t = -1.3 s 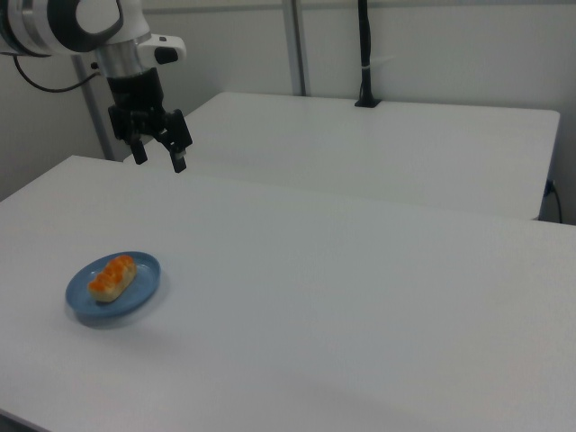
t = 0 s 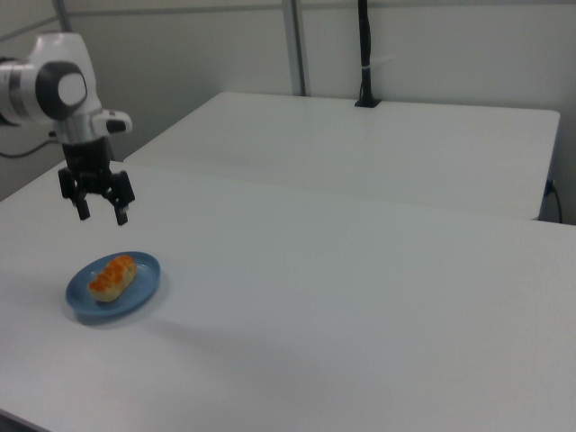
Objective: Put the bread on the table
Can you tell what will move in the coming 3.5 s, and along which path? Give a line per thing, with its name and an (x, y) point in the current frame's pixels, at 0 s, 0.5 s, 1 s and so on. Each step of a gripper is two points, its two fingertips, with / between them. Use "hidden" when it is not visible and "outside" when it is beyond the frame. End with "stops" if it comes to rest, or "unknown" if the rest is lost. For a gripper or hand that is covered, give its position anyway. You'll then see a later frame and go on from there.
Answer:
bread roll with orange topping: (112, 278) (112, 279) (112, 279) (141, 266) (177, 261) (233, 290) (235, 295) (237, 300)
gripper: (122, 224)/(87, 220) (126, 274)/(94, 270) (122, 287)/(97, 283) (112, 273)/(105, 272) (182, 264)/(175, 264) (239, 300)/(224, 298) (252, 261)/(215, 258) (202, 182)/(166, 178)

